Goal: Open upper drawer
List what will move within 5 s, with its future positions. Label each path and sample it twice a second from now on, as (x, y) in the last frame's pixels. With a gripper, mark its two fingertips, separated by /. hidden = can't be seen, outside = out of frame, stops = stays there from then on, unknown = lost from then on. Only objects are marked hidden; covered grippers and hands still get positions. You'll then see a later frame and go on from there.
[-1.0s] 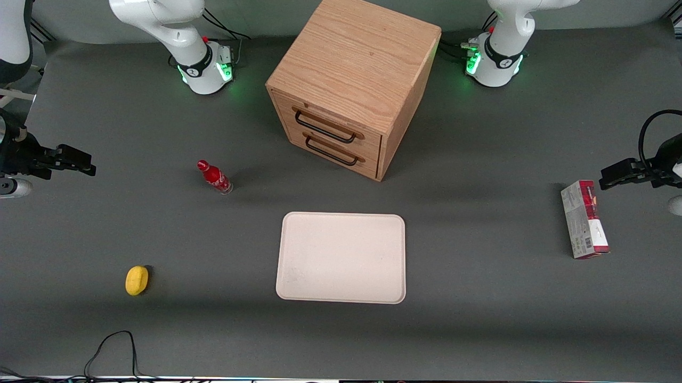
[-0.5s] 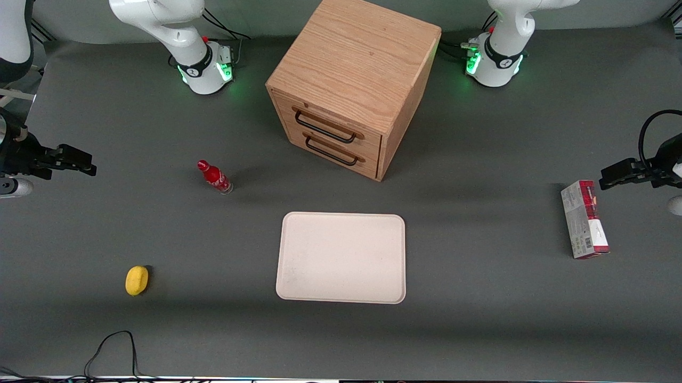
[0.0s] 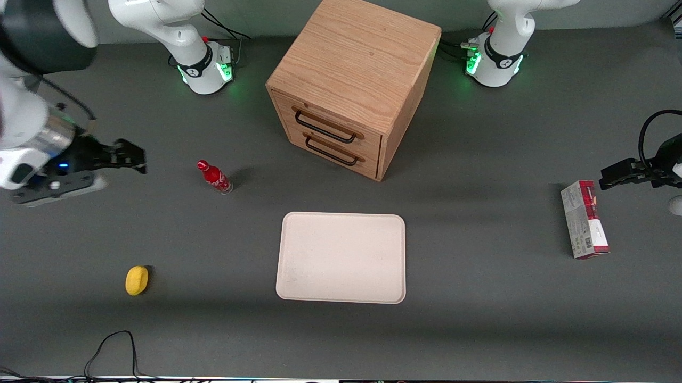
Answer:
upper wooden drawer with black handle: (347, 88) (347, 88) (347, 88) (347, 88) (347, 88) (347, 88) (347, 88) (347, 88) (347, 88) (339, 104) (331, 119)
gripper: (101, 182)/(143, 171) (209, 170)/(244, 148) (281, 142)/(307, 115) (292, 139)/(311, 107) (304, 139)/(320, 106) (306, 149)/(321, 118) (306, 153)/(321, 124) (306, 158)/(321, 130) (306, 160)/(321, 131) (301, 179)/(318, 151) (294, 196)/(312, 167)

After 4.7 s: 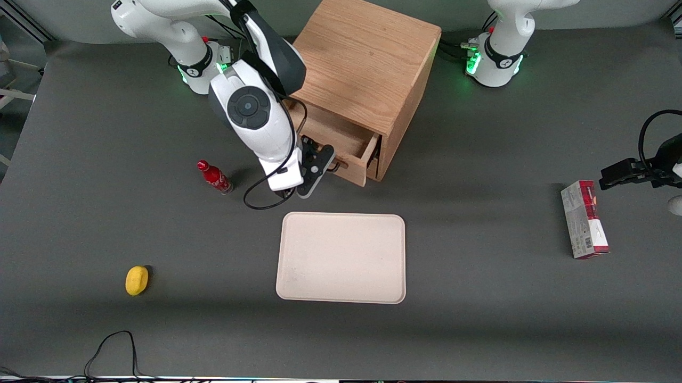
upper wooden drawer with black handle: (335, 112) (327, 125) (319, 139) (312, 152) (308, 159) stops
gripper: (294, 191)/(312, 163) (287, 204)/(305, 175) (275, 220)/(294, 191) (263, 232)/(284, 204) (251, 244)/(274, 216) (245, 246)/(269, 217) (203, 247)/(233, 218) (136, 237)/(177, 218) (99, 223)/(143, 214) (61, 196)/(100, 194) (51, 189)/(90, 187)

